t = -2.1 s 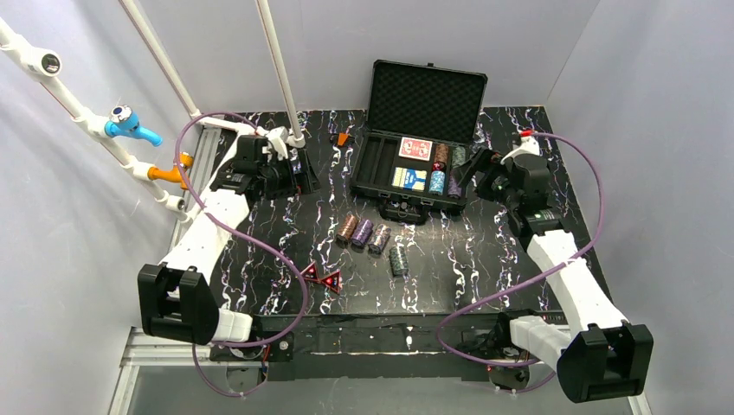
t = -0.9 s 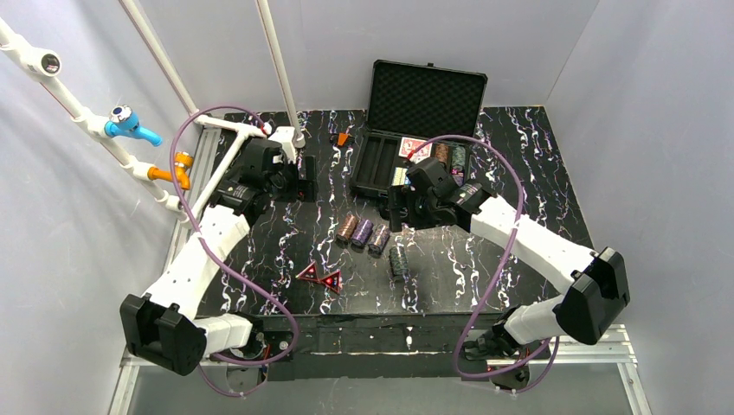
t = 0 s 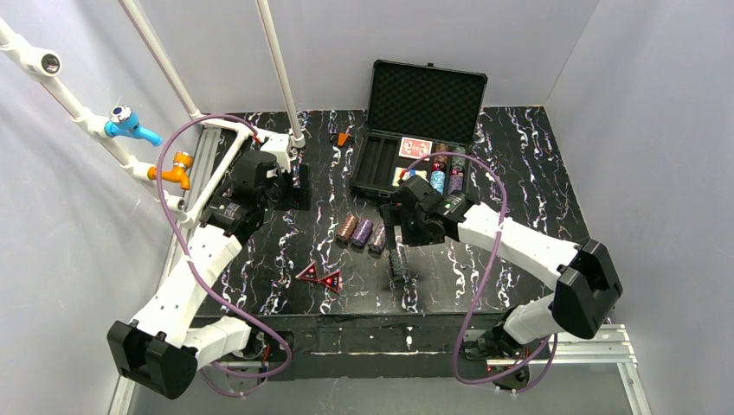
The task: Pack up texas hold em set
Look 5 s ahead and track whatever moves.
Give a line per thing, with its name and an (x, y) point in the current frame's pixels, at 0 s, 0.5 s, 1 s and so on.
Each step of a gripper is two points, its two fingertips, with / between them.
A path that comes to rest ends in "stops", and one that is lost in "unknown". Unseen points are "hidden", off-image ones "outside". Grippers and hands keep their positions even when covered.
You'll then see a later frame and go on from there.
dark green chip stack: (398, 261) (398, 261) (398, 261) (398, 261) (398, 261) (398, 261) (398, 257) (398, 242) (388, 199) (389, 165) (385, 168)
right gripper: (389, 249)/(409, 246) (388, 257)/(408, 254) (388, 264)/(408, 261) (389, 266)/(408, 262) (390, 265)/(407, 261) (391, 264)/(406, 261) (391, 261)/(406, 258) (392, 248)/(406, 244) (382, 205)/(396, 204) (382, 168)/(396, 169) (378, 169)/(392, 172)

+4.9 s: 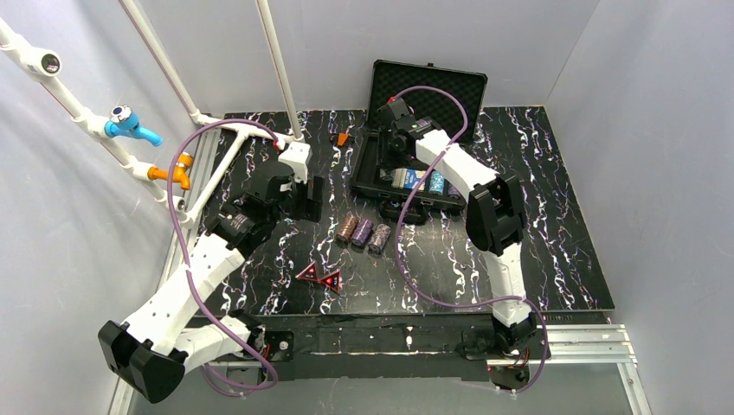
dark green chip stack: (385, 169) (382, 167) (382, 173) (382, 174) (383, 179) (384, 184) (387, 188) stops
left gripper: (300, 219)/(317, 221) (300, 219)/(317, 221) (300, 219)/(317, 221) (300, 219)/(317, 221) (301, 219)/(317, 222) (308, 217)/(324, 220) (322, 212)/(337, 215) (338, 198)/(352, 201) (341, 189)/(354, 192) stops
right gripper: (378, 170)/(392, 172) (375, 167)/(389, 170) (375, 172)/(389, 174) (375, 173)/(389, 175) (376, 178)/(389, 180) (377, 184)/(392, 185) (379, 188)/(396, 189) (395, 199)/(411, 199) (407, 207)/(422, 207) stops

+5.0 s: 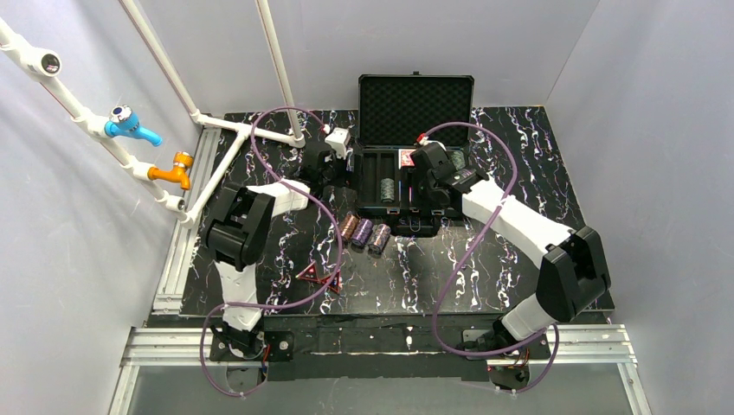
left gripper: (339, 186)/(352, 188) (344, 182)/(356, 184) (333, 171)/(347, 173) (314, 176)/(330, 178) (301, 189)/(318, 190) stops
right gripper: (409, 207)/(423, 207) (412, 210)/(426, 210) (410, 208)/(425, 208) (388, 214)/(406, 216) (368, 223)/(387, 228) (368, 231)/(388, 236) (369, 237)/(388, 243) (370, 240)/(387, 245) stops

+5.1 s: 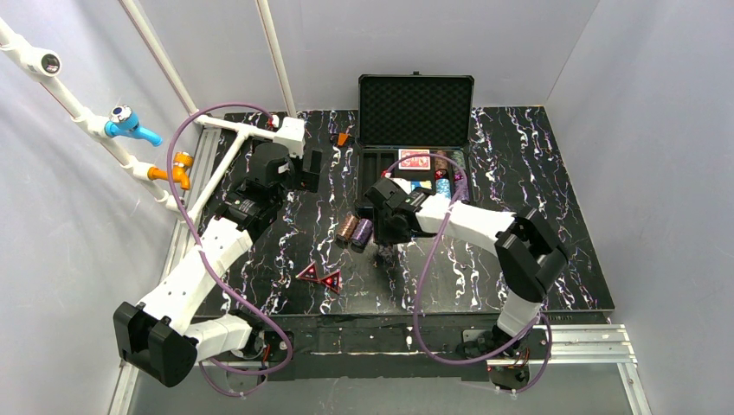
pinkish brown chip stack: (383, 237) (386, 233) (391, 215) (393, 192) (394, 162) (390, 145) (388, 145) (388, 152) (388, 159) (387, 165) (387, 166)
right gripper: (376, 241)/(390, 243) (380, 237)/(393, 238) (384, 221)/(398, 219) (387, 196)/(400, 195) (387, 167)/(401, 165) (383, 148)/(397, 148) (381, 147)/(395, 147) (381, 153)/(395, 153) (381, 159)/(394, 159) (380, 165)/(393, 165) (380, 166)/(393, 166)

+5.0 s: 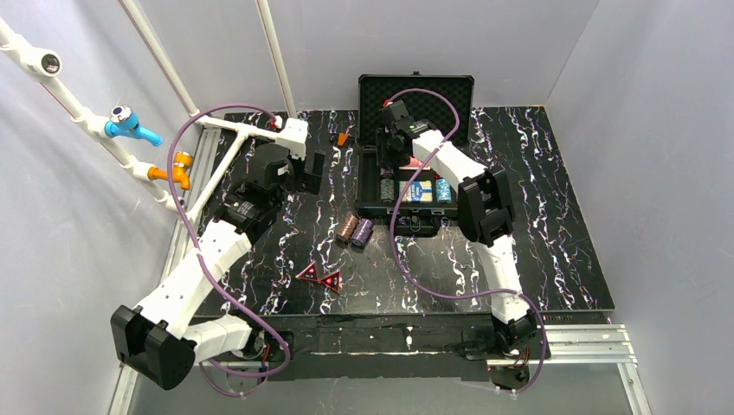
right gripper: (380, 166)/(393, 166) (378, 166)/(395, 166) (374, 166)/(397, 166) (374, 160)/(397, 160) (378, 146)/(391, 146) (383, 154)/(391, 154) (383, 156)/(391, 156) (384, 159)/(392, 159) (382, 146)/(397, 146) (400, 166)/(419, 166) (424, 197)/(443, 200)

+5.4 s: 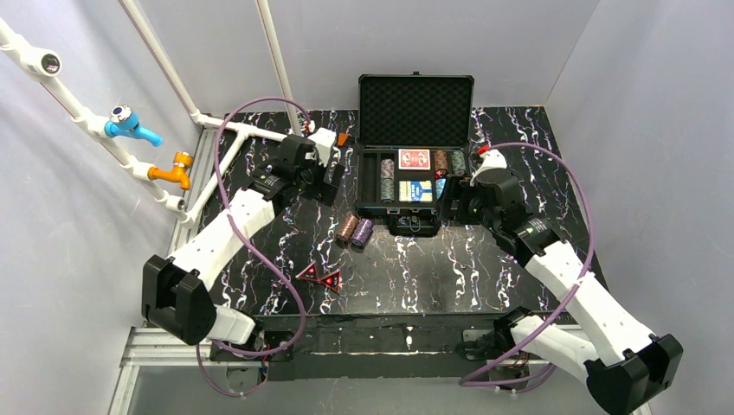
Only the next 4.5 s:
left gripper: (315, 199)/(330, 206) (322, 207)/(336, 214) (330, 216)/(344, 223) (336, 223)/(350, 230) (337, 226)/(350, 233) (337, 229)/(350, 235) (337, 229)/(348, 234) (335, 229)/(346, 234) (332, 225)/(342, 230) (330, 220)/(340, 224)
right gripper: (440, 220)/(461, 224) (442, 226)/(462, 230) (442, 230)/(462, 234) (442, 233)/(462, 236) stops

